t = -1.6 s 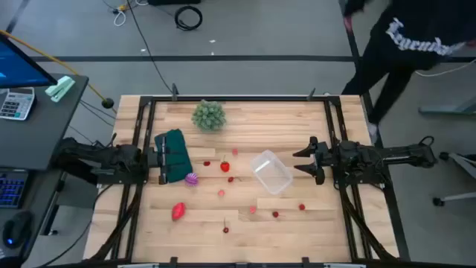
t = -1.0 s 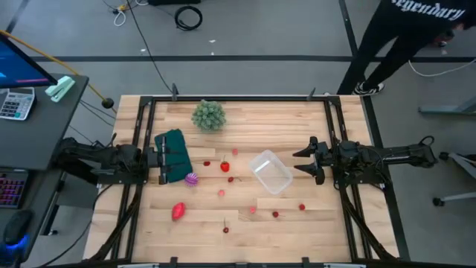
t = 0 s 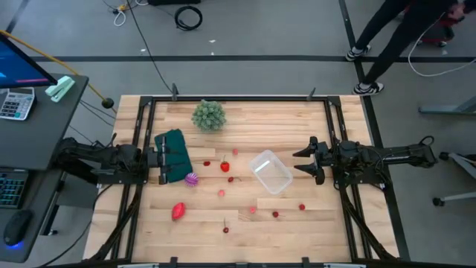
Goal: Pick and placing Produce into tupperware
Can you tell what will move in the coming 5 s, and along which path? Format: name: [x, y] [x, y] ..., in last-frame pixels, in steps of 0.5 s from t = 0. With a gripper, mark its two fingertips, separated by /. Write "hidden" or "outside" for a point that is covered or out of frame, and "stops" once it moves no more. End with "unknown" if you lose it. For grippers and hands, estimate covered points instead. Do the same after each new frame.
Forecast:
robot's right gripper: [294, 166]/[293, 155] [294, 166]/[293, 155] [295, 163]/[293, 152] [313, 150]/[312, 135] [304, 127]/[308, 118] [297, 130]/[301, 121] [291, 165]/[287, 152] [283, 199]/[287, 189] [296, 206]/[307, 200] [296, 213]/[307, 207] [297, 211]/[308, 204]

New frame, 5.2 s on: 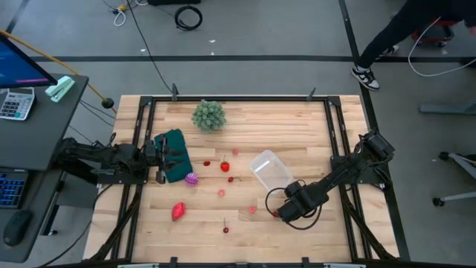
robot's left gripper: [186, 154]/[186, 159] [186, 154]/[186, 159] [186, 154]/[186, 159] [186, 154]/[186, 159] [186, 154]/[186, 159] [186, 154]/[186, 158] [186, 155]/[186, 158] [186, 155]/[186, 158] [186, 155]/[186, 158] [187, 152]/[187, 156] [191, 145]/[192, 150]
robot's right gripper: [297, 210]/[308, 204] [299, 209]/[306, 205] [298, 206]/[302, 204] [279, 175]/[283, 173] [265, 172]/[269, 170] [265, 167]/[268, 165] [257, 167]/[259, 164] [260, 170]/[262, 166] [264, 170]/[268, 164] [258, 167]/[262, 160] [241, 160]/[245, 153]

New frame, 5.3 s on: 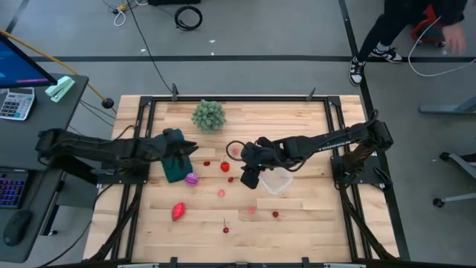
red strawberry: [225, 166] [225, 166] [225, 166] [225, 166] [225, 166] [226, 162] [240, 157] [252, 158] [259, 162] [265, 167] [267, 169]
robot's left gripper: [197, 143]/[199, 147] [213, 147]/[215, 150] [220, 154]/[222, 159] [226, 156]/[228, 160] [227, 157]/[229, 160] [229, 158]/[229, 158] [246, 153]/[246, 153] [261, 157]/[261, 157] [268, 166]/[268, 166] [266, 169]/[266, 169] [256, 159]/[256, 164]
robot's right gripper: [241, 168]/[245, 161] [242, 169]/[245, 161] [242, 169]/[245, 161] [242, 169]/[245, 161] [242, 170]/[245, 163] [244, 172]/[248, 165] [270, 180]/[275, 174] [276, 192]/[282, 187] [282, 198]/[289, 193] stops

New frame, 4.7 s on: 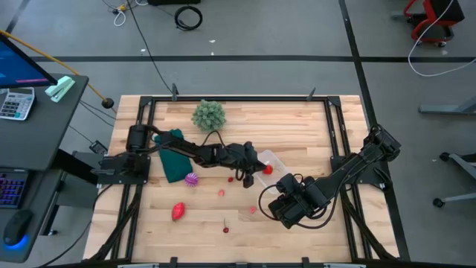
pink cherry: hidden [235, 151] [235, 151] [235, 153] [243, 127] [245, 121] hidden hidden hidden [245, 121] [245, 121]
robot's left gripper: [266, 167]/[266, 169] [242, 148]/[242, 154] [227, 139]/[228, 144] [234, 151]/[235, 157] [235, 144]/[236, 150] [244, 127]/[245, 132] [247, 120]/[249, 125] [247, 118]/[249, 121] [246, 123]/[248, 125] [253, 135]/[254, 137] [238, 150]/[238, 153]
robot's right gripper: [282, 198]/[288, 193] [282, 198]/[288, 193] [281, 197]/[287, 192] [278, 196]/[284, 192] [278, 196]/[284, 192] [278, 196]/[284, 191] [278, 197]/[284, 191] [278, 196]/[284, 191] [277, 196]/[283, 190] [276, 196]/[282, 190] [274, 193]/[279, 187]

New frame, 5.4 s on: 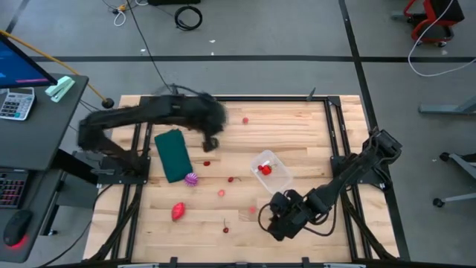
robot's left gripper: [221, 127]/[221, 130] [182, 108]/[183, 111] [182, 111]/[182, 113] stops
robot's right gripper: [270, 221]/[274, 214] [273, 216]/[277, 209] [273, 217]/[276, 211] [274, 216]/[276, 213] [267, 204]/[269, 201] [273, 177]/[276, 174] [275, 175]/[277, 172] [277, 177]/[279, 175] [273, 177]/[277, 172] [255, 176]/[258, 171] [249, 208]/[250, 202]

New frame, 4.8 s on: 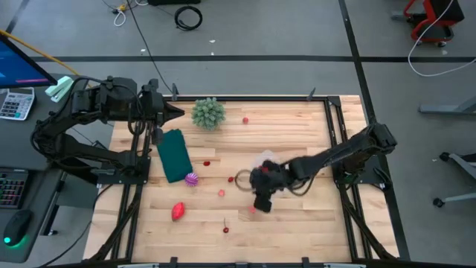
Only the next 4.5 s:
pink cherry: [252, 210] hidden hidden hidden hidden hidden hidden hidden [274, 188] [274, 188]
robot's left gripper: [184, 112]/[184, 114] [184, 112]/[184, 114] [184, 112]/[184, 114] [184, 112]/[184, 114] [184, 112]/[184, 114] [184, 112]/[184, 114] [184, 112]/[184, 114] [184, 112]/[184, 114] [183, 123]/[183, 124] [194, 135]/[194, 138]
robot's right gripper: [252, 194]/[254, 188] [251, 213]/[251, 206] [253, 216]/[254, 208] [252, 214]/[253, 207] [250, 212]/[251, 208] [272, 185]/[274, 181] [275, 183]/[279, 178] [270, 181]/[274, 175] [261, 163]/[265, 158] [263, 154]/[267, 148]

